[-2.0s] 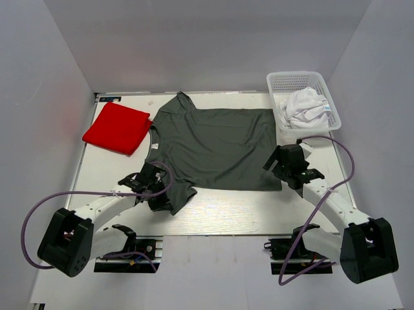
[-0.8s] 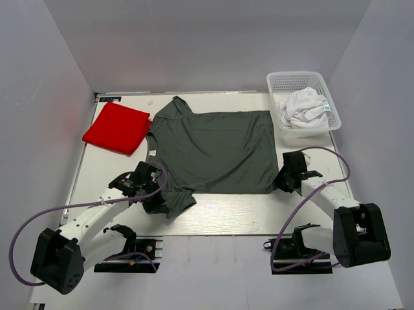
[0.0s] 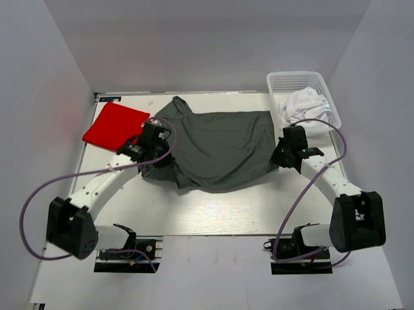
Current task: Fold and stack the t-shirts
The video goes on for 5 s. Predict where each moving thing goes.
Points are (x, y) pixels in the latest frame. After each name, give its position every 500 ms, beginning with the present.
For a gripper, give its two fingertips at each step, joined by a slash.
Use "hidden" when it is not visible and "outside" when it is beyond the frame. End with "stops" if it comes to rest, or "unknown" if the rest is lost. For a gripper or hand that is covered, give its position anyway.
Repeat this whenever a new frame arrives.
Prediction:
dark grey t-shirt: (208, 148) (208, 140) (208, 137) (208, 137) (208, 137) (206, 145) (205, 159) (204, 165) stops
robot's left gripper: (174, 162)/(174, 162) (166, 142)/(166, 142) (160, 133)/(160, 133) (152, 129)/(170, 121) (155, 148)/(172, 140) (154, 156)/(171, 148) (144, 186)/(162, 175) (149, 178)/(166, 166) (147, 189)/(160, 172) (147, 192)/(158, 175) (146, 192)/(157, 175)
robot's right gripper: (272, 160)/(272, 160) (272, 144)/(272, 144) (273, 136)/(274, 136) (263, 127)/(276, 133) (248, 137)/(265, 143) (246, 149)/(263, 154) (251, 174)/(269, 178) (226, 174)/(244, 169) (183, 187)/(194, 172) (170, 177)/(183, 163) (174, 170)/(188, 158)

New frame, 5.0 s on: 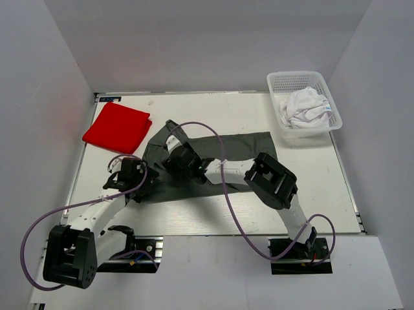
robot's left gripper: (146, 192)/(157, 175) (145, 192)/(156, 175) (145, 193)/(156, 176) (143, 195)/(155, 178) (141, 197)/(154, 181) (143, 161)/(159, 149) (157, 129)/(173, 121) (162, 129)/(173, 123) (170, 126)/(170, 126) (168, 126)/(168, 126) (165, 128)/(165, 128)
robot's right gripper: (174, 169)/(188, 158) (186, 152)/(202, 144) (180, 167)/(193, 154) (180, 164)/(195, 154) (196, 155)/(214, 150) (229, 137)/(248, 138) (240, 137)/(259, 140) (243, 135)/(261, 138) (247, 132)/(265, 136) (249, 130)/(264, 135) (256, 131)/(256, 131)

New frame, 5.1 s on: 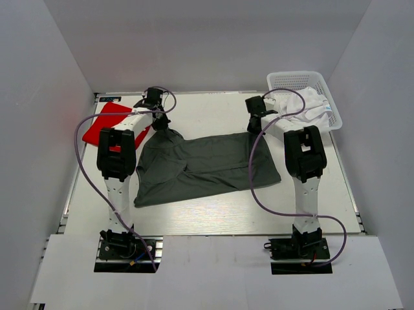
dark grey t-shirt: (202, 167) (204, 169) (205, 172) (206, 174) stops
robot's left gripper: (165, 127)/(165, 127) (158, 137)/(158, 137) (155, 156)/(155, 156) (158, 175)/(158, 175) (155, 192)/(166, 184) (154, 167)/(170, 156) (167, 167)/(183, 159) (176, 174)/(193, 168) (165, 179)/(184, 174) (164, 180)/(182, 174) (160, 195)/(177, 187)
robot's right gripper: (256, 132)/(256, 132) (261, 133)/(261, 133) (260, 138)/(260, 138) (263, 138)/(263, 138) (266, 153)/(274, 155) (245, 150)/(263, 151) (235, 155)/(253, 156) (238, 158)/(256, 159) (238, 156)/(256, 158) (207, 154)/(224, 150) (176, 158)/(189, 152)

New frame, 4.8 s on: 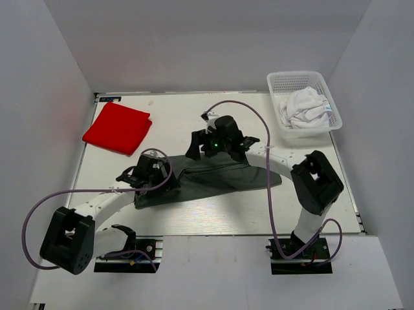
dark grey t-shirt: (205, 176) (203, 178) (202, 178) (202, 179) (202, 179) (205, 171) (208, 164) (212, 157) stops
robot's left gripper: (161, 193)/(179, 186) (156, 198)/(174, 189) (155, 198)/(173, 190) (156, 184)/(174, 174) (161, 176)/(178, 168) (191, 127)/(207, 121) (217, 116)/(229, 109) (213, 110)/(226, 105) (193, 111)/(209, 108) (188, 193)/(204, 190) (184, 217)/(200, 216)
robot's right gripper: (186, 155)/(200, 149) (169, 177)/(179, 173) (174, 178)/(185, 173) (207, 147)/(222, 148) (239, 161)/(255, 165) (226, 196)/(243, 195) (207, 223)/(217, 212) (208, 204)/(220, 192) (220, 193)/(237, 189) (230, 199)/(248, 196) (231, 212)/(248, 208)

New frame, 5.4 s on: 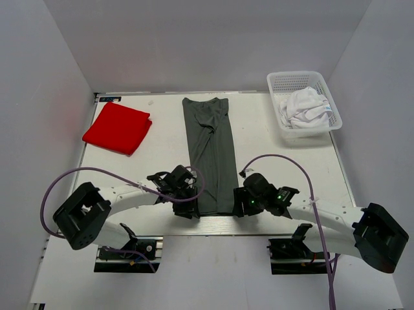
dark grey t-shirt: (212, 157) (212, 156) (210, 146) (210, 140) (210, 136) (210, 135) (210, 135) (210, 135) (210, 136) (213, 147) (215, 164)
robot's left gripper: (192, 217)/(199, 217) (198, 212)/(198, 212) (203, 184)/(203, 184) (198, 152)/(198, 152) (194, 137)/(194, 137) (185, 132)/(198, 129) (177, 139)/(196, 135) (184, 161)/(195, 159) (191, 165)/(192, 165) (194, 178)/(194, 178) (200, 185)/(200, 185)
robot's right gripper: (233, 213)/(244, 210) (236, 206)/(236, 206) (232, 178)/(232, 178) (230, 144)/(230, 144) (228, 130)/(228, 130) (219, 122)/(231, 123) (221, 136)/(239, 136) (226, 155)/(241, 156) (230, 162)/(232, 162) (235, 173)/(235, 173) (241, 172)/(241, 172)

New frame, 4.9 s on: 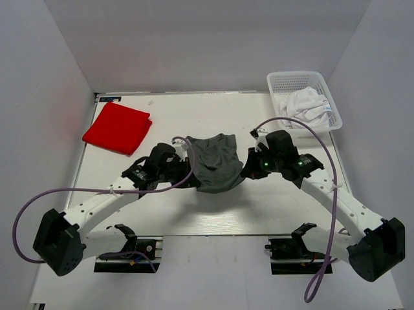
dark grey t-shirt: (215, 164) (215, 163) (213, 160) (211, 152) (211, 148) (211, 148) (211, 148) (203, 146) (180, 141) (158, 133) (140, 127)
robot's left gripper: (200, 184)/(200, 184) (194, 170)/(194, 170) (189, 148)/(189, 148) (189, 131)/(189, 131) (181, 126)/(199, 121) (182, 140)/(200, 137) (185, 144)/(200, 142) (190, 143)/(190, 143) (166, 125)/(166, 125) (144, 120)/(144, 120) (126, 109)/(126, 109)
robot's right gripper: (241, 173)/(241, 173) (239, 163)/(239, 163) (238, 149)/(238, 149) (237, 133)/(237, 133) (229, 123)/(244, 126) (230, 139)/(245, 140) (227, 147)/(241, 147) (234, 147)/(249, 147) (243, 145)/(260, 146) stops

